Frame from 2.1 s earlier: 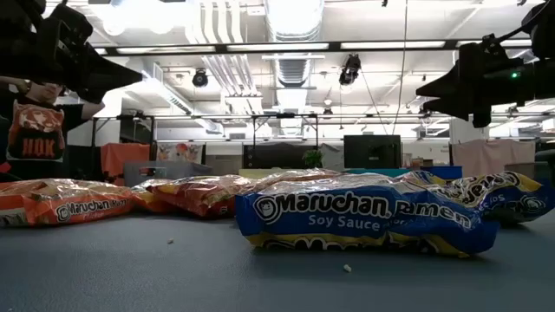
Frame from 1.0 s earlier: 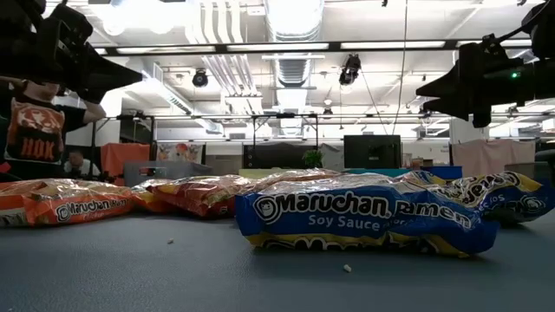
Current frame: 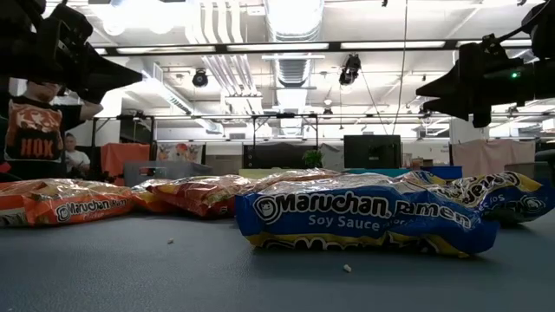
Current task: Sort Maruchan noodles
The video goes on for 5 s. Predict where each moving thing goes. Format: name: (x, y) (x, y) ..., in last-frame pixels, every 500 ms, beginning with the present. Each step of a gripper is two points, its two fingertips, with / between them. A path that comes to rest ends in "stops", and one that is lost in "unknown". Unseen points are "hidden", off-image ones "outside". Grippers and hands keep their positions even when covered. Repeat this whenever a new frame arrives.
robot's left gripper: (141, 79)/(141, 79) (141, 79)/(141, 79) (141, 79)/(141, 79) (141, 79)/(141, 79) (141, 79)/(141, 79) (141, 79)/(141, 79) (141, 79)/(141, 79) (142, 71)/(142, 71) (131, 2)/(131, 2) outside outside
robot's right gripper: (415, 107)/(422, 116) (415, 107)/(422, 116) (415, 107)/(422, 116) (415, 107)/(422, 116) (415, 107)/(422, 116) (415, 107)/(422, 116) (415, 107)/(422, 116) (415, 107)/(422, 116) (415, 106)/(422, 115) (410, 68)/(413, 84) (374, 50)/(381, 65)

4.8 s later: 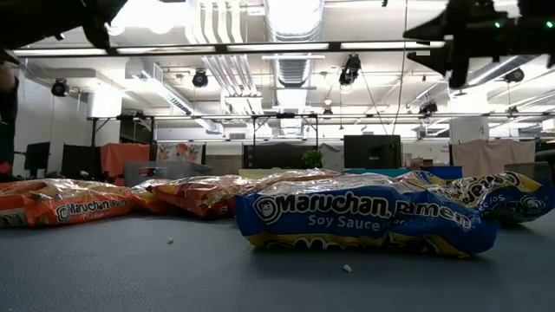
robot's left gripper: outside outside outside (238, 30)/(238, 30) (260, 69)/(260, 69) (279, 114)/(279, 114) (311, 155)/(311, 155) (312, 186)/(312, 186) (304, 203)/(304, 203) stops
robot's right gripper: (390, 51)/(395, 67) (360, 72)/(370, 84) (345, 102)/(356, 110) (347, 112)/(357, 121) (347, 141)/(357, 147) (344, 135)/(355, 142) (342, 133)/(352, 140) (346, 135)/(359, 147) (354, 147)/(374, 163) (350, 151)/(369, 172) (351, 154)/(369, 174)

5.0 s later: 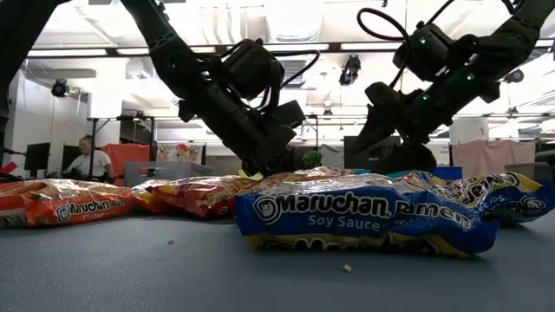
red ramen packet: hidden (314, 185) (307, 182) (310, 181) (310, 180) (310, 178) (310, 177) (307, 154) (293, 110) (279, 107) (271, 135)
robot's left gripper: (302, 205)/(302, 205) (302, 205)/(302, 205) (299, 209)/(299, 209) (299, 209)/(299, 209) (299, 208)/(299, 208) (301, 204)/(301, 204) (297, 185)/(297, 185) (280, 113)/(280, 113) (256, 27)/(256, 27) outside outside
robot's right gripper: (351, 154)/(369, 174) (342, 175)/(361, 193) (320, 177)/(336, 194) (310, 163)/(321, 183) (308, 164)/(316, 178) (310, 168)/(314, 175) (310, 166)/(312, 169) (307, 139)/(308, 142) (300, 74)/(301, 77) (273, 92)/(274, 92) (270, 131)/(271, 131)

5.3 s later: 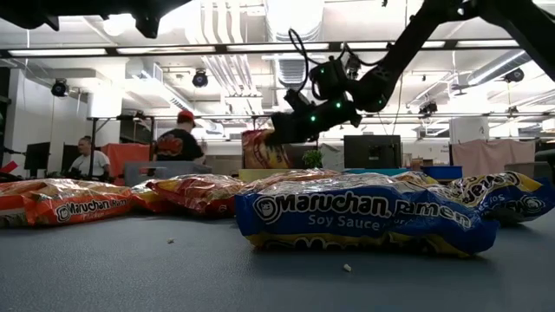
red ramen packet: (266, 152) (267, 157) (267, 162) (267, 167) (270, 169) (275, 172) stops
robot's left gripper: outside outside outside outside outside (201, 4)/(201, 4) (220, 48)/(220, 48) (151, 147)/(151, 147) (134, 164)/(143, 165) (129, 186)/(145, 188) (137, 198)/(150, 197)
robot's right gripper: (268, 141)/(270, 141) (268, 156)/(270, 155) (269, 160)/(271, 159) (271, 158)/(273, 157) (273, 157)/(279, 156) (288, 126)/(293, 127) (320, 102)/(322, 107) (339, 86)/(339, 91) (341, 92)/(340, 97) stops

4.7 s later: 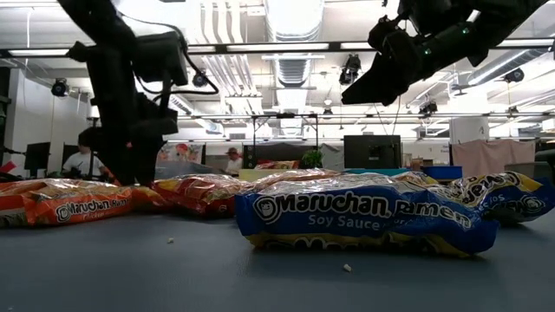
orange ramen packet: (169, 197) (167, 195) (168, 193) (199, 135) (202, 101) (179, 129) (181, 145) (183, 158) (185, 167) (186, 171) (186, 172)
red ramen packet: (205, 195) (205, 194) (207, 193) (230, 184) (219, 195) stops
robot's left gripper: (133, 191)/(148, 191) (142, 196)/(151, 195) (154, 188)/(154, 188) (188, 122)/(188, 122) (193, 93)/(193, 93) (178, 114)/(178, 114) (184, 131)/(184, 131) (184, 144)/(184, 144) (185, 143)/(184, 145) (180, 134)/(179, 137) (204, 108)/(205, 108)

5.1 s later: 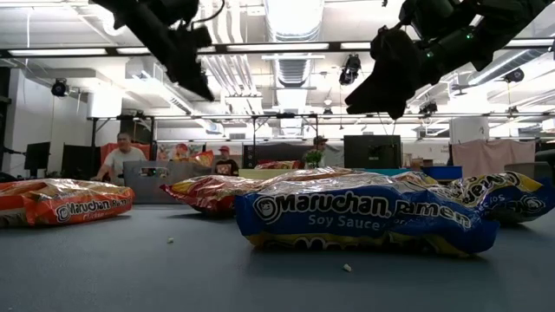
robot's left gripper: (212, 98)/(212, 98) (228, 91)/(227, 88) (249, 103)/(246, 100) (258, 94)/(255, 92) (258, 95)/(255, 93) (257, 96)/(254, 94) (252, 89)/(250, 87) (290, 84)/(290, 81) (346, 132)/(346, 132) (352, 175)/(352, 175) (367, 200)/(367, 200)
robot's right gripper: (346, 102)/(347, 110) (349, 90)/(351, 102) (386, 92)/(392, 108) (418, 150)/(423, 156) (405, 178)/(410, 182) (401, 191)/(401, 191) (376, 131)/(376, 131) (403, 139)/(403, 139) (406, 146)/(410, 151) (390, 150)/(398, 161) (388, 158)/(396, 174)

